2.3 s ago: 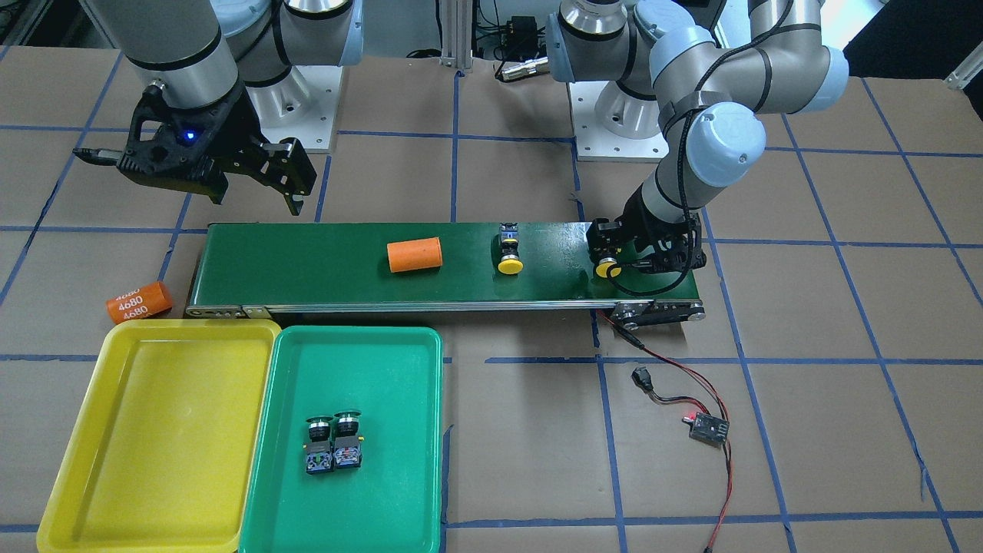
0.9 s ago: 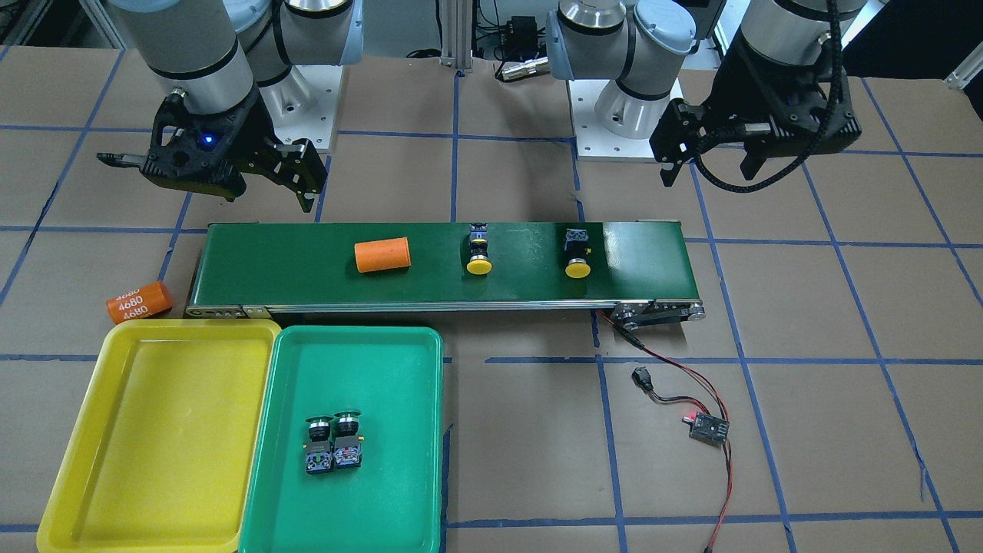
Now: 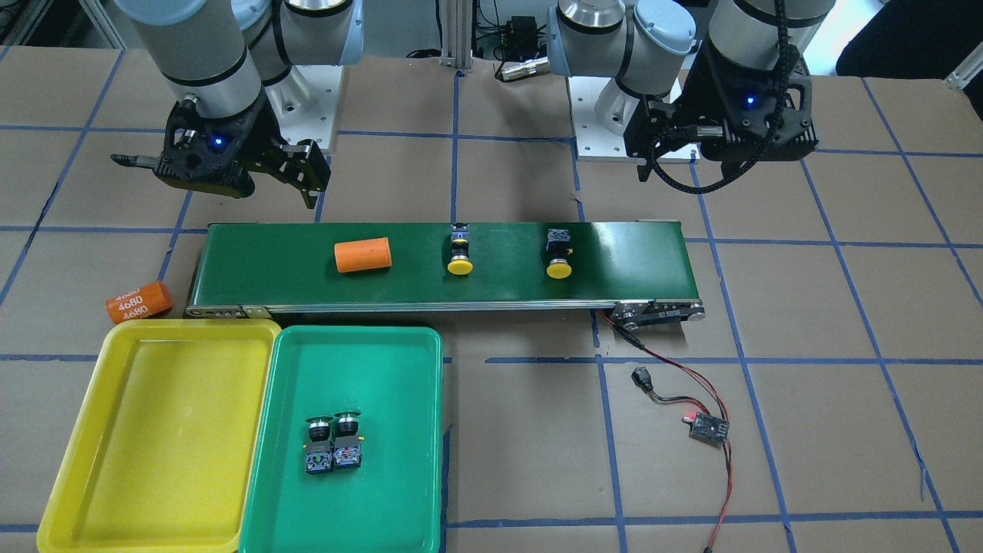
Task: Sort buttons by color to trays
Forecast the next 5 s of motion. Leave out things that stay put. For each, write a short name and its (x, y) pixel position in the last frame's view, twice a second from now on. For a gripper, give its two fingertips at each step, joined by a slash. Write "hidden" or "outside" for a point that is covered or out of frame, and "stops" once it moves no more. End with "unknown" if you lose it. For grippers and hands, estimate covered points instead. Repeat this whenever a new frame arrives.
plain orange cylinder: (363, 255) (351, 255) (339, 255) (327, 255) (316, 255) (304, 255) (292, 255) (280, 255) (267, 255) (255, 255) (242, 255)
yellow push button: (459, 250) (448, 250) (437, 250) (426, 250) (414, 251) (402, 252) (391, 252) (379, 253) (361, 261) (335, 276) (298, 300)
yellow push button: (558, 253) (547, 254) (536, 255) (526, 255) (514, 255) (502, 255) (491, 255) (480, 255) (469, 255) (457, 255) (445, 255)
robot's left gripper: (720, 176)/(644, 176) (723, 168)/(647, 168) (726, 166)/(648, 166) (724, 172)/(644, 164) (735, 171)/(655, 163) stops
robot's right gripper: (310, 203)/(243, 193) (312, 203)/(245, 193) (314, 203)/(247, 193) (316, 207)/(251, 197) (340, 212)/(275, 202) (370, 222)/(309, 213) (395, 237)/(338, 228) (405, 247)/(351, 239) (402, 255)/(356, 247) (380, 260)/(360, 257) (310, 300)/(289, 294)

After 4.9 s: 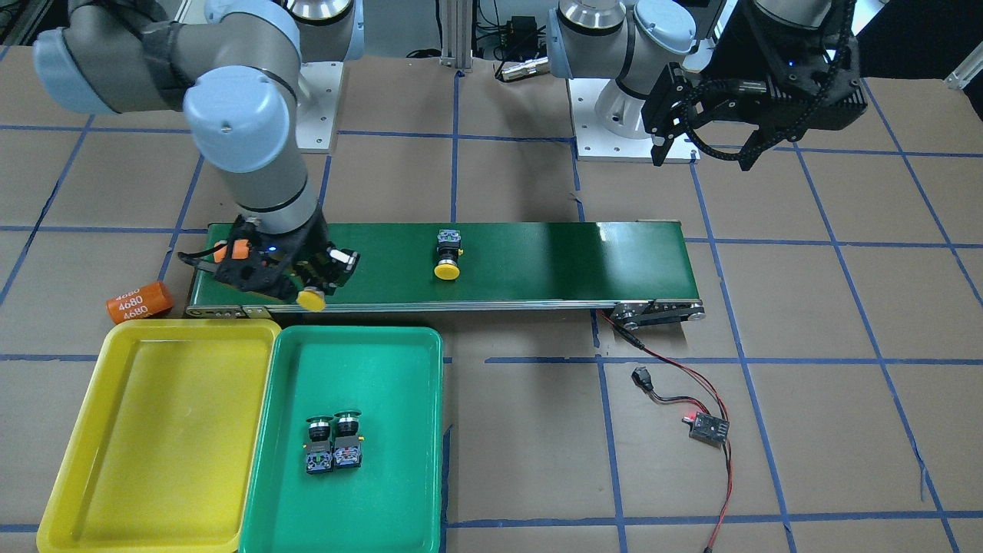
plain orange cylinder: (244, 255) (233, 254) (220, 254) (205, 255) (190, 256) (181, 270) (173, 283) (166, 296) stops
yellow push button: (313, 289) (223, 353) (159, 404) (168, 414) (178, 425) stops
yellow push button: (447, 255) (435, 255) (424, 255) (411, 255) (398, 255) (386, 255) (374, 256) (362, 257) (351, 257) (337, 258) (314, 260)
robot's right gripper: (329, 289)/(308, 283) (228, 367)/(206, 361) (167, 407)/(143, 403) (181, 402)/(119, 393) (199, 286)/(127, 279) (293, 224)/(224, 219) (354, 239)/(292, 236) (367, 245)/(310, 242) (380, 251)/(326, 249) (370, 250)/(332, 248) (334, 254)/(309, 252)

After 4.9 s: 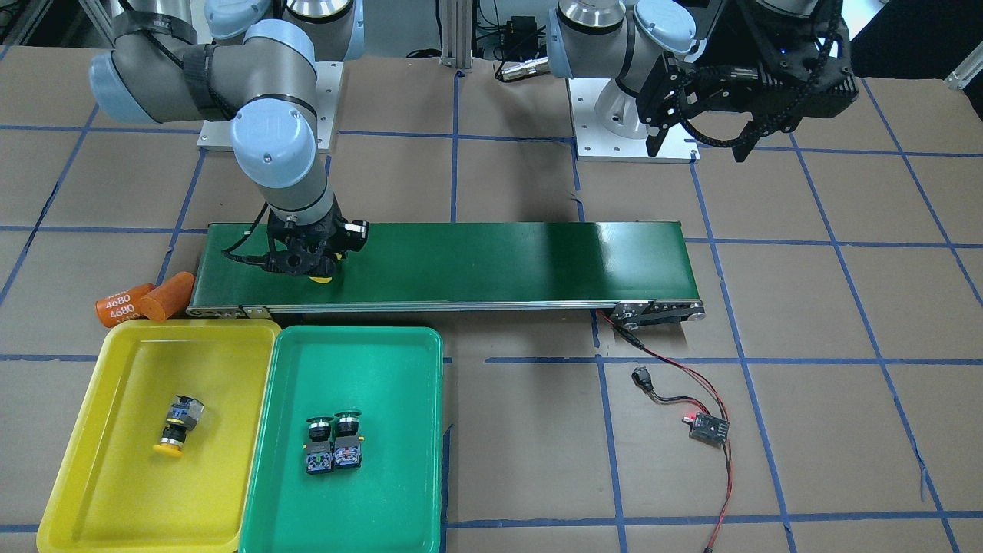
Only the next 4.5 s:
orange cylinder with white print: (126, 306) hidden hidden hidden hidden hidden hidden (117, 252) stops
yellow push button: (324, 260) (264, 320) (203, 404) (203, 420) (206, 436) stops
robot's left gripper: (730, 157)/(652, 151) (702, 157)/(628, 146) (727, 159)/(651, 155) (729, 162)/(653, 159) stops
robot's right gripper: (341, 253)/(316, 251) (288, 291)/(259, 286) (235, 395)/(205, 389) (222, 416)/(192, 411) (242, 377)/(178, 368) (278, 238)/(206, 234) (297, 173)/(224, 171) (283, 180)/(213, 174) (275, 173)/(203, 167) (273, 168)/(200, 162)

